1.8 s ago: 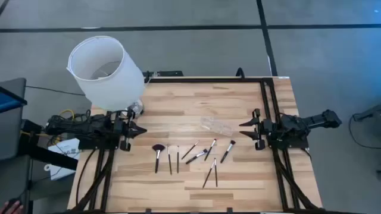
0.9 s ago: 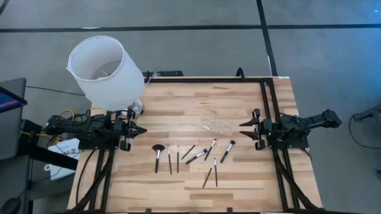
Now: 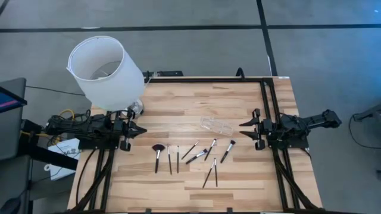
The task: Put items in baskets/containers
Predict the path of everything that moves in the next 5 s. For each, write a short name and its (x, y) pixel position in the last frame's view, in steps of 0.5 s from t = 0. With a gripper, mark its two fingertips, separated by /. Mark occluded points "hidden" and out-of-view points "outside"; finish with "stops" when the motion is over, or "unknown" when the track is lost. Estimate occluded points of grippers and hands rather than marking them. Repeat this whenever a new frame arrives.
robot's left gripper: (147, 130)/(147, 130) (147, 130)/(147, 130) (147, 130)/(147, 130) (147, 130)/(147, 130) (147, 129)/(147, 130) (147, 129)/(147, 129) (146, 125)/(146, 126) (152, 106)/(154, 111) (165, 120)/(166, 124) (165, 129)/(166, 132) (168, 137)/(169, 140)

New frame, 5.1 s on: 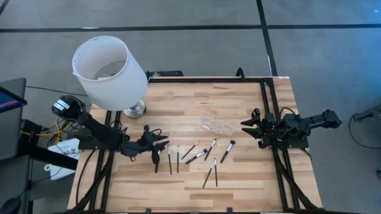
robot's left gripper: (168, 138)/(170, 141) (169, 145)/(170, 149) (171, 144)/(172, 148) stops
robot's right gripper: (241, 129)/(240, 124) (241, 129)/(240, 124) (235, 132)/(234, 126) (226, 150)/(224, 144) (227, 154)/(226, 149) (225, 154)/(225, 151) (222, 158)/(222, 157) (234, 126)/(234, 124) (233, 124)/(233, 123) (231, 124)/(229, 122) (230, 124)/(228, 121)

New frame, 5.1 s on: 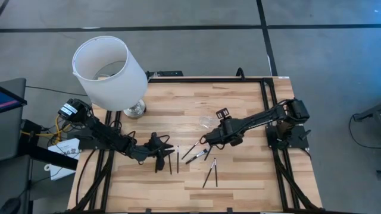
fan makeup brush: (158, 158) (158, 158) (158, 158) (159, 157) (161, 156) (163, 154) (167, 151) (166, 150) (164, 146) stops
robot's left gripper: (174, 147)/(175, 150) (174, 150)/(175, 154) (159, 153)/(160, 156) (155, 150)/(158, 154) (157, 148)/(160, 151) (161, 148)/(162, 149) (166, 144)/(166, 144) (170, 147)/(172, 150) (169, 146)/(172, 149) (164, 141)/(166, 145) (164, 141)/(166, 144)
robot's right gripper: (228, 124)/(226, 121) (215, 128)/(214, 125) (210, 129)/(209, 125) (208, 124)/(207, 120) (205, 126)/(205, 123) (203, 128)/(203, 124) (213, 123)/(214, 120) (203, 141)/(203, 136) (197, 142)/(198, 134) stops

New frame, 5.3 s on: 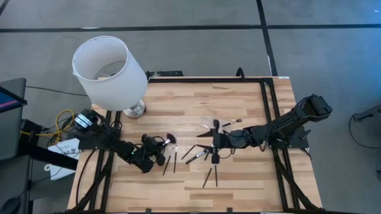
fan makeup brush: (163, 146) (164, 143) (164, 142) (165, 141) (165, 139) (166, 139) (166, 140) (170, 138) (205, 114) (214, 117) hidden
robot's left gripper: (165, 144)/(166, 145) (167, 139)/(168, 140) (167, 138)/(168, 140) (167, 138)/(168, 140) (168, 137)/(169, 138) (169, 136)/(170, 137) (169, 135)/(170, 137) (168, 132)/(170, 137) (169, 136)/(171, 141) (172, 144)/(173, 149) (172, 150)/(173, 155)
robot's right gripper: (196, 144)/(196, 136) (180, 147)/(180, 141) (175, 137)/(177, 133) (170, 136)/(172, 133) (171, 136)/(173, 134) (171, 135)/(172, 133) (171, 136)/(172, 135) (177, 134)/(177, 134) (208, 110)/(208, 110) (210, 114)/(210, 114) (208, 115)/(209, 112)

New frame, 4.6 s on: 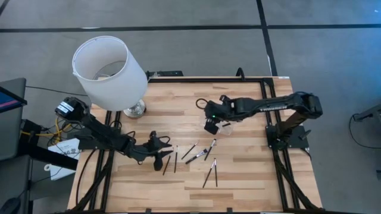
fan makeup brush: (214, 119) hidden hidden hidden hidden hidden hidden (207, 124) stops
thin angled makeup brush: (168, 160) (168, 160) (167, 157) (166, 154) (166, 154) (166, 152) (166, 148) (167, 146) (167, 146) (167, 147) (189, 136)
robot's left gripper: (172, 146)/(173, 151) (171, 151)/(173, 155) (171, 151)/(172, 154) (171, 148)/(171, 150) (169, 148)/(171, 151) (172, 151)/(172, 151) (172, 144)/(173, 144) stops
robot's right gripper: (209, 114)/(210, 114) (208, 114)/(210, 111) (200, 117)/(203, 111) (197, 126)/(199, 120) (197, 126)/(199, 120) (189, 142)/(189, 135) (174, 151)/(175, 146) (172, 141)/(173, 138) (172, 145)/(173, 142) (173, 145)/(173, 145) (184, 139)/(184, 139)

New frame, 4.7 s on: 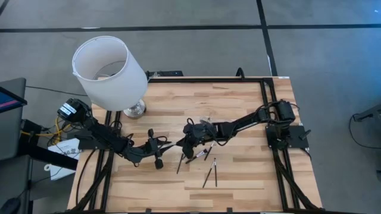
thin angled makeup brush: (167, 147) (204, 129) (233, 115) hidden hidden hidden hidden (215, 122) hidden (215, 122) (215, 122)
robot's left gripper: (172, 142)/(173, 145) (172, 141)/(173, 145) (172, 139)/(173, 143) (173, 142)/(174, 145) (175, 147)/(176, 150) (183, 151)/(184, 155) (184, 153)/(186, 158) (181, 153)/(182, 158) (179, 154)/(179, 154) (180, 155)/(180, 155) (182, 153)/(182, 153)
robot's right gripper: (176, 144)/(176, 143) (202, 127)/(202, 127) (227, 117)/(227, 117) (219, 123)/(220, 122) (215, 124)/(217, 119) (206, 139)/(207, 131) (206, 136)/(207, 129) (207, 136)/(208, 129) (195, 146)/(195, 140) (191, 156)/(191, 151) (189, 157)/(188, 151)

